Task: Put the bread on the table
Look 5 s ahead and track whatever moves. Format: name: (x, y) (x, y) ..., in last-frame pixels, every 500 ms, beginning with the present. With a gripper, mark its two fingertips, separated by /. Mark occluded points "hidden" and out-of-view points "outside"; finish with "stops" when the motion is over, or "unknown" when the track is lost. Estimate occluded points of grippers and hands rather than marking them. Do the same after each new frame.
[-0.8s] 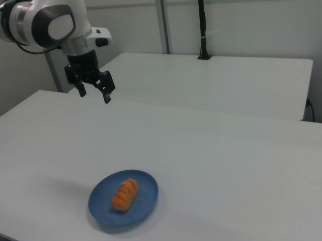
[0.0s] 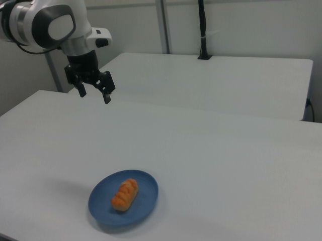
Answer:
golden bread roll: (125, 195) (125, 195) (125, 195) (125, 195) (125, 195) (125, 195) (125, 195) (125, 195) (123, 185) (117, 159) (96, 136)
gripper: (107, 102)/(85, 96) (107, 105)/(85, 99) (110, 113)/(88, 107) (126, 129)/(105, 122) (133, 161)/(109, 156) (135, 183)/(111, 178) (136, 196)/(112, 192) (131, 200)/(119, 198) (129, 195)/(120, 194) (124, 165)/(115, 164) (99, 131)/(89, 131)

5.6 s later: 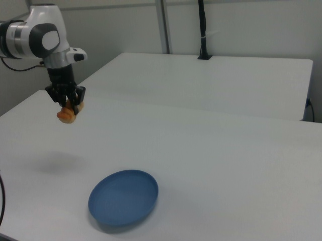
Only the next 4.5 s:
golden bread roll: (70, 110) (65, 117) (60, 123) (56, 128) (59, 126) stops
gripper: (76, 113)/(67, 113) (65, 117)/(58, 116) (59, 122)/(52, 121) (60, 128)/(53, 127) (64, 127)/(50, 125) (65, 123)/(47, 120) (70, 112)/(52, 109) (77, 99)/(59, 94) (86, 102)/(68, 94) (94, 101)/(73, 97)

